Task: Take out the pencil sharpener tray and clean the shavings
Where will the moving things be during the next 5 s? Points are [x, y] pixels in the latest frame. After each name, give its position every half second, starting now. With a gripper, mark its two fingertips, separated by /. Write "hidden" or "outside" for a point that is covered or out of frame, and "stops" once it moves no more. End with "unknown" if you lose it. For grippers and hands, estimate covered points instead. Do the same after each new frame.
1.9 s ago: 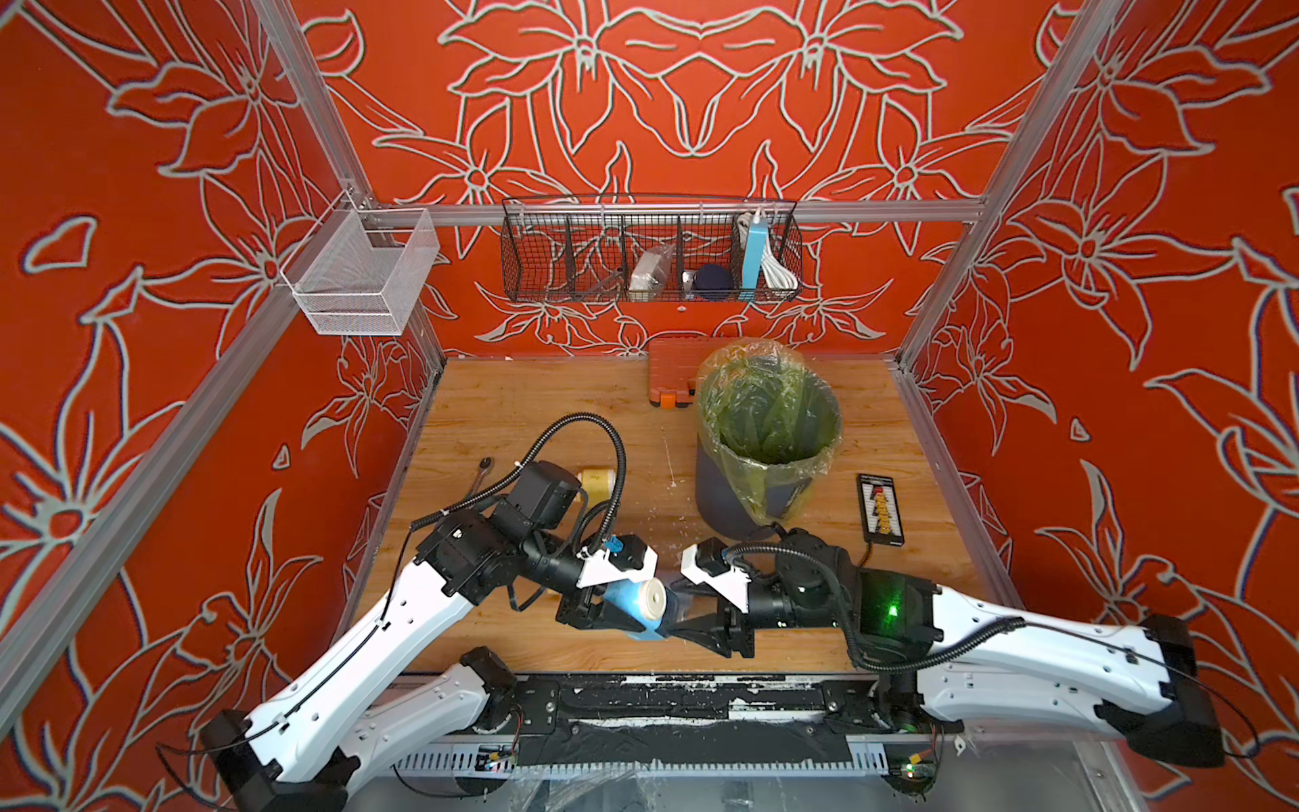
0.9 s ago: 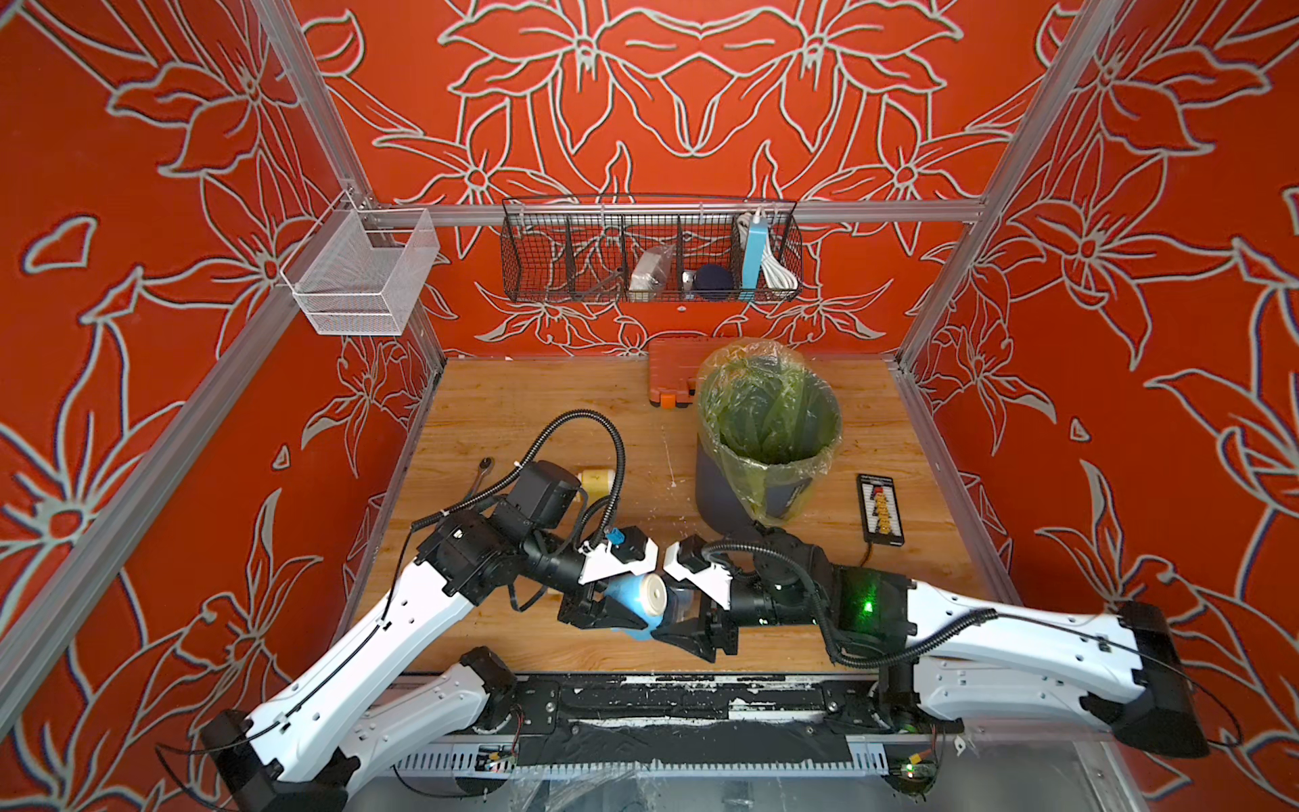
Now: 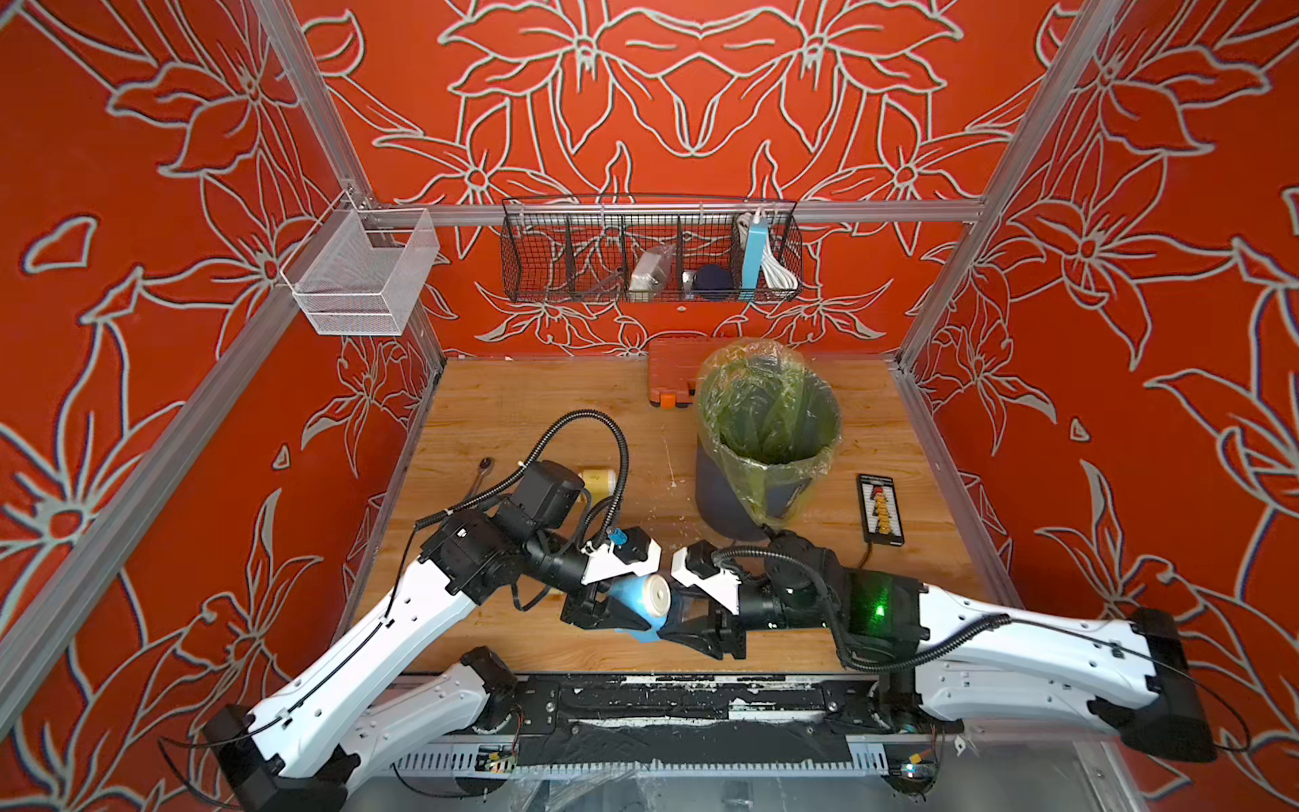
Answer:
grey translucent shavings tray: [668, 607] [674, 611] [680, 615] [698, 599] [738, 531] [781, 404] [771, 382] [772, 386] [771, 385] [788, 386] [826, 441]
robot's right gripper: [661, 630]/[666, 591] [665, 634]/[670, 594] [671, 636]/[673, 596] [690, 637]/[692, 596] [736, 535]/[756, 503] [777, 395]/[794, 411] [781, 364]/[771, 398] [782, 379]/[770, 414] [780, 371]/[767, 404] [789, 373]/[777, 406] [858, 429]/[861, 444]

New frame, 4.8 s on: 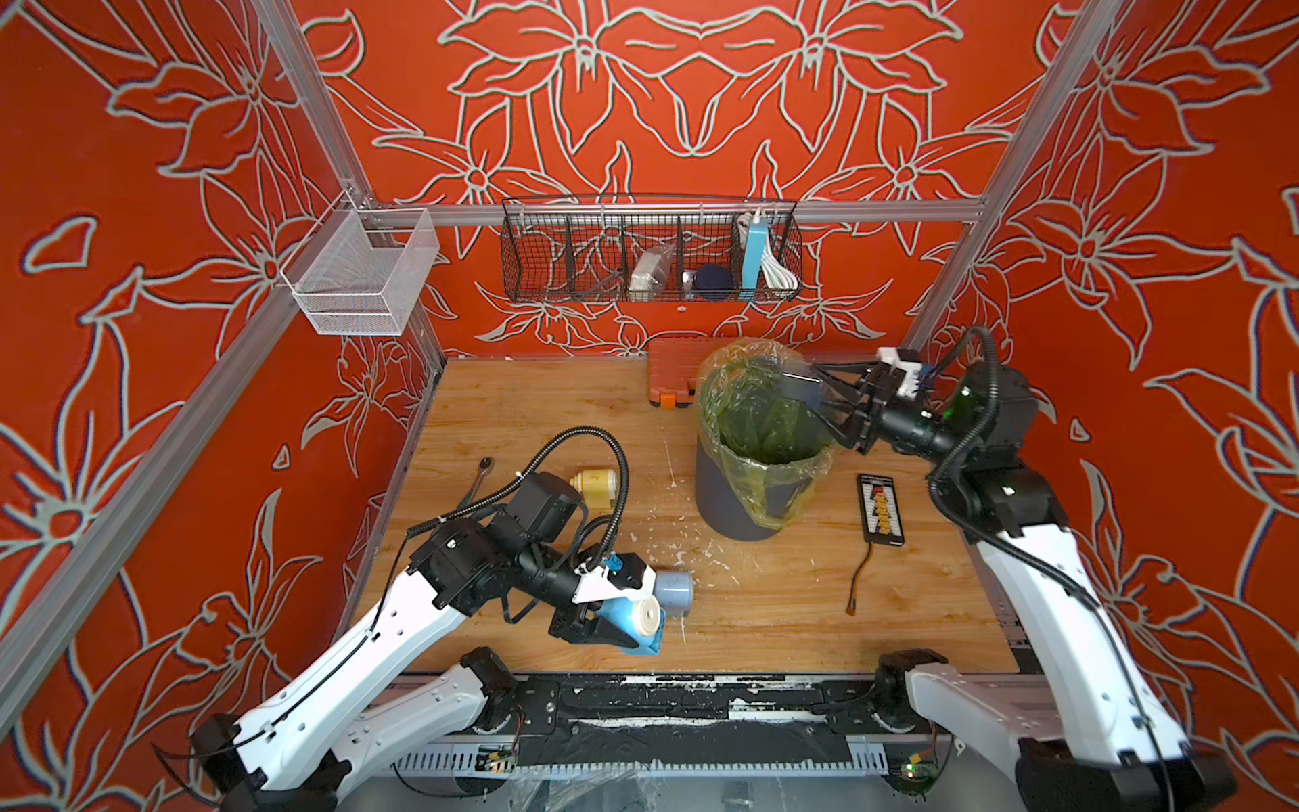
blue pencil sharpener: [629, 619] [645, 587] [660, 526] [658, 520] [658, 516] [657, 508] stops
grey translucent shavings tray: [804, 388] [859, 520] [826, 595] [783, 599] [759, 589] [749, 589] stops
robot's left gripper: [645, 599]/[636, 641] [658, 566]/[650, 604] [666, 508]/[663, 540] [663, 503]/[662, 532] [664, 501]/[664, 529] [663, 490]/[664, 517] [660, 487]/[661, 513] [660, 488]/[661, 513] [655, 481]/[657, 526] [617, 447]/[630, 493] [590, 447]/[603, 484]
robot's right gripper: [813, 371]/[807, 399] [857, 515]/[879, 524] [822, 593]/[845, 606] [777, 592]/[805, 589] [749, 582]/[777, 578] [736, 577]/[769, 575] [739, 577]/[780, 577] [765, 566]/[798, 572] stops

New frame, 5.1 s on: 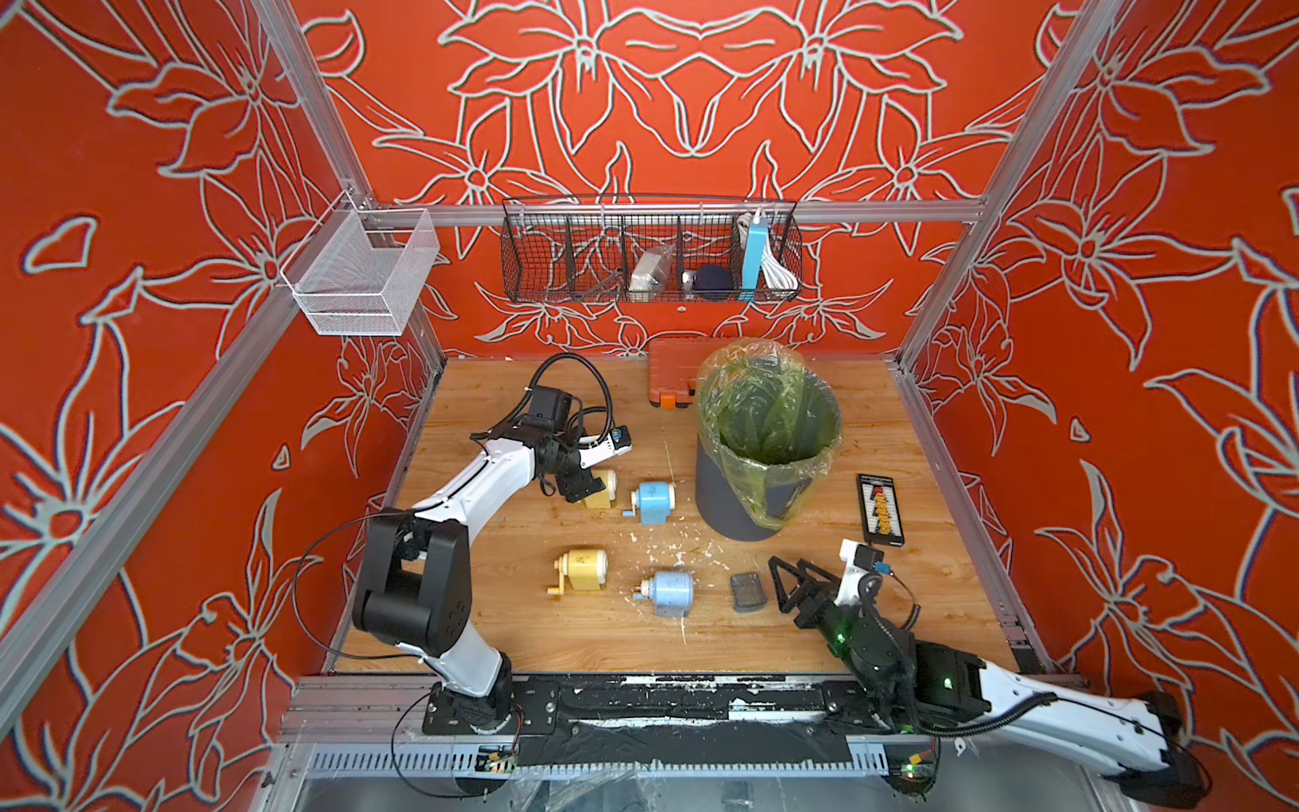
yellow pencil sharpener: [593, 487] [593, 487] [593, 487] [591, 478] [591, 472] [623, 561] [634, 596] stops
yellow translucent shavings tray: hidden hidden hidden hidden hidden [640, 571] [650, 608] stops
robot's left gripper: [590, 451]/[602, 487] [592, 462]/[600, 496] [601, 482]/[605, 511] [601, 490]/[604, 511] [592, 453]/[600, 479] [636, 559]/[630, 592] [642, 590]/[634, 623] [647, 595]/[638, 627] stops
robot's right gripper: [772, 560]/[799, 563] [776, 558]/[802, 561] [776, 559]/[802, 561] [777, 559]/[803, 560] [753, 579]/[791, 545] [702, 615]/[722, 552] [671, 621]/[687, 557] [658, 639]/[665, 576] [655, 637]/[662, 578] stops

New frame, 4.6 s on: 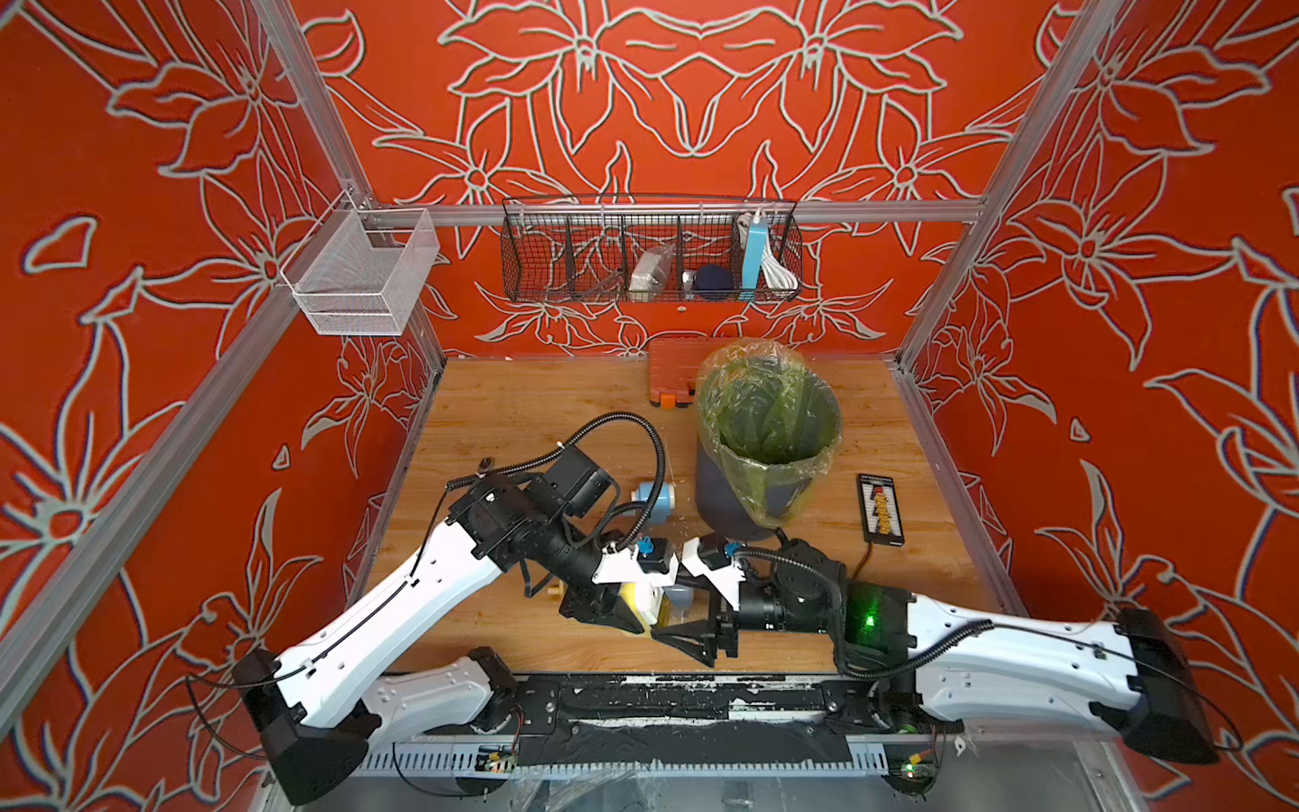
yellow pencil sharpener: [639, 599] [641, 597] [641, 597] [642, 597] [647, 598] [652, 599] [653, 602] [650, 604] [643, 605] [631, 607] [619, 616]
yellow translucent shavings tray: [654, 611] [655, 610] [656, 609] [659, 609] [664, 610] [670, 611] [675, 612] [680, 613] [688, 600] [698, 562] [732, 460]
robot's right gripper: [653, 636]/[661, 579] [656, 628]/[663, 580] [655, 629]/[662, 581] [657, 627]/[661, 595] [661, 628]/[666, 595] [670, 626]/[675, 593] [678, 629]/[682, 596] [687, 630]/[691, 596] [700, 622]/[705, 589] [708, 581]/[720, 553] [738, 440]/[759, 432]

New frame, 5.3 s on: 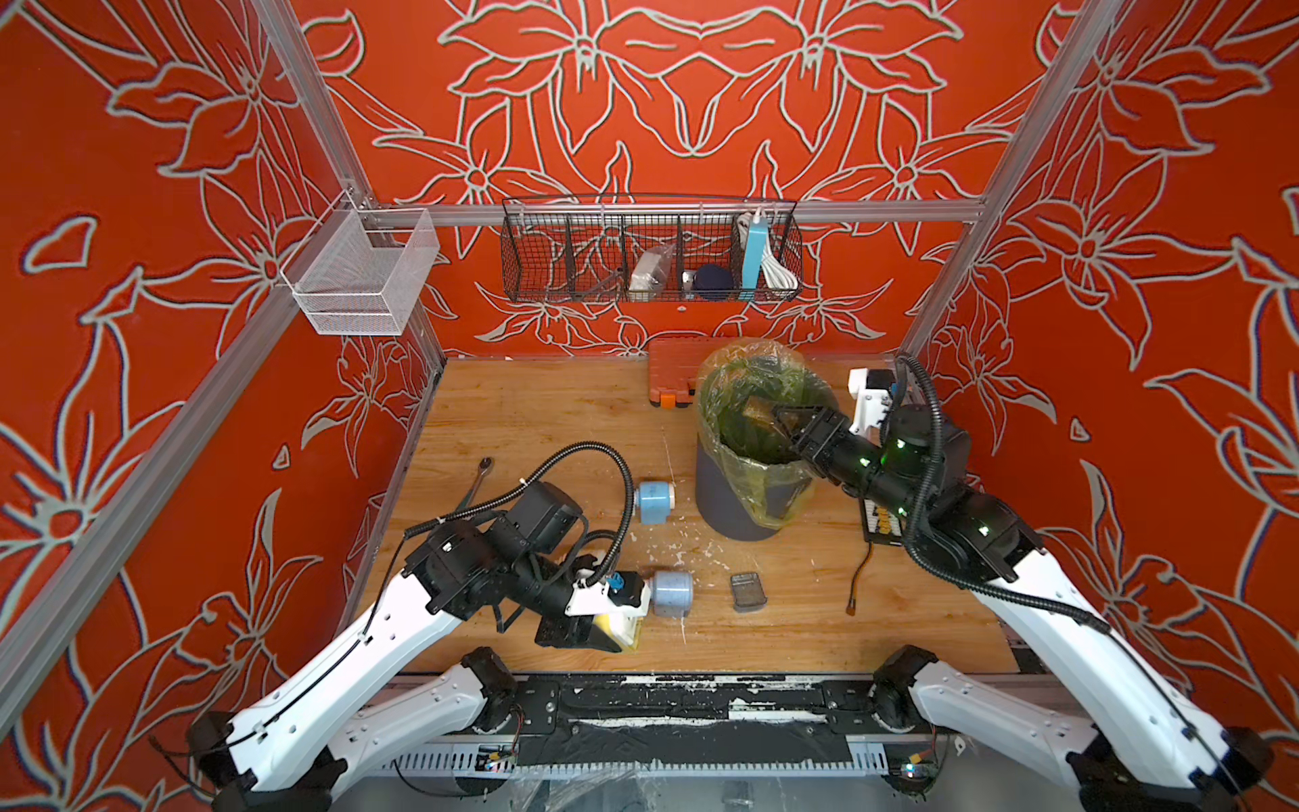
yellow pencil sharpener: [615, 621] [611, 631] [614, 630] [618, 628] [622, 610] [618, 580] [608, 532] [607, 512] [604, 496] stops
yellow translucent shavings tray: [767, 416] [771, 404] [770, 392] [776, 374] [779, 401] [789, 411] [818, 399] [828, 491] [827, 569] [798, 574] [788, 564]
robot's left gripper: [626, 612]/[619, 646] [622, 622]/[614, 657] [625, 622]/[617, 656] [628, 623]/[620, 657] [632, 607]/[623, 641] [627, 575]/[619, 608] [621, 522]/[617, 552] [618, 501]/[618, 526] [606, 492]/[608, 515] [599, 500]/[602, 521] [595, 501]/[599, 521]
robot's right gripper: [773, 411]/[785, 425] [781, 398]/[772, 425] [792, 389]/[779, 417] [802, 364]/[785, 391] [787, 390]/[772, 416] [829, 416]/[811, 441] [822, 389]/[815, 410] [861, 517]/[883, 522] [829, 568]/[849, 577] [797, 575]/[819, 578] [779, 563]/[802, 566]

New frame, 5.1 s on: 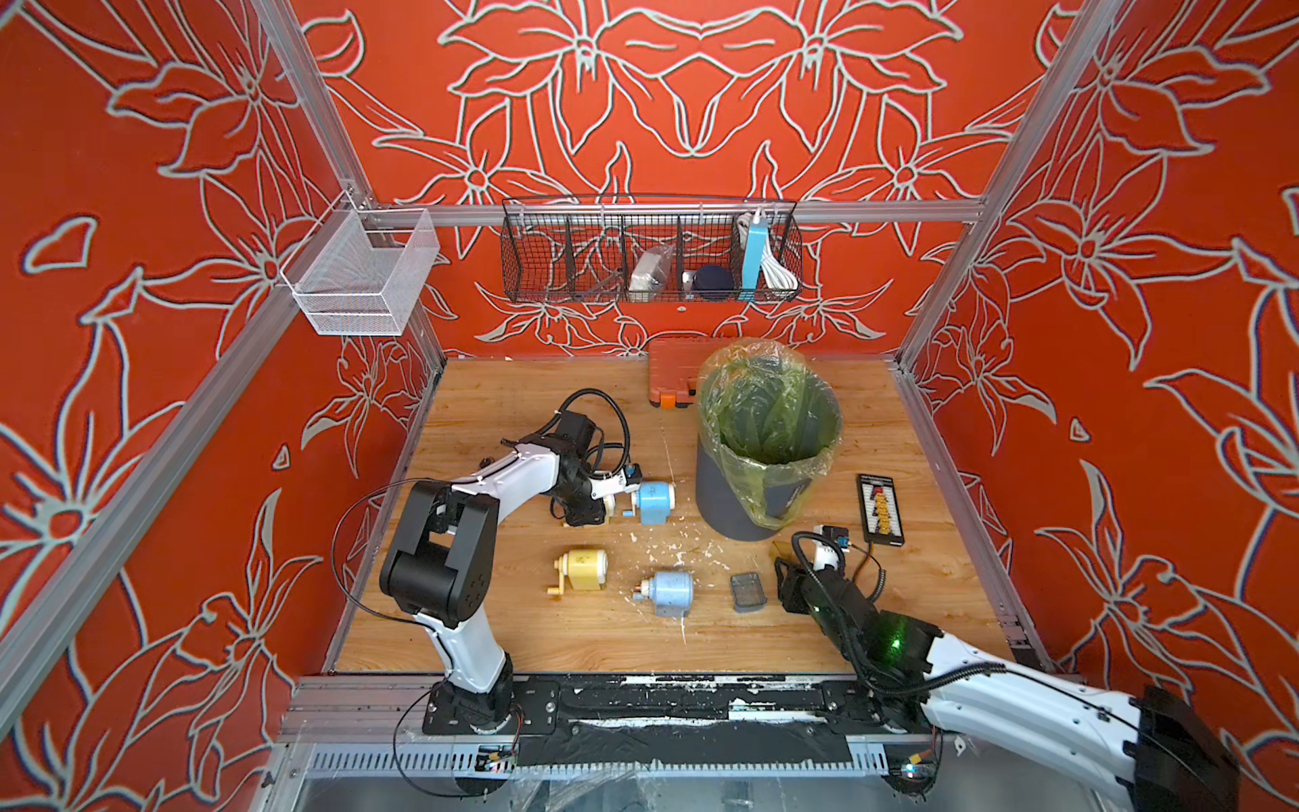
yellow pencil sharpener: [581, 570] [581, 570] [581, 570] [581, 570] [581, 570] [581, 570] [581, 570] [581, 570] [587, 579] [581, 570] [599, 597]
robot's left gripper: [595, 500]/[600, 520] [596, 499]/[600, 519] [595, 489]/[602, 514] [587, 475]/[602, 517] [569, 496]/[577, 541] [570, 545]/[571, 594] [585, 545]/[586, 586] [590, 553]/[591, 584] [595, 567]/[595, 593] [591, 558]/[593, 588] [610, 591]/[607, 626]
robot's right gripper: [778, 562]/[802, 565] [780, 564]/[820, 571] [786, 560]/[825, 567] [793, 559]/[829, 565] [792, 565]/[829, 569] [798, 572]/[836, 574] [799, 575]/[838, 576] [801, 574]/[838, 576] [795, 577]/[831, 576] [789, 573]/[825, 552] [701, 594]/[721, 542]

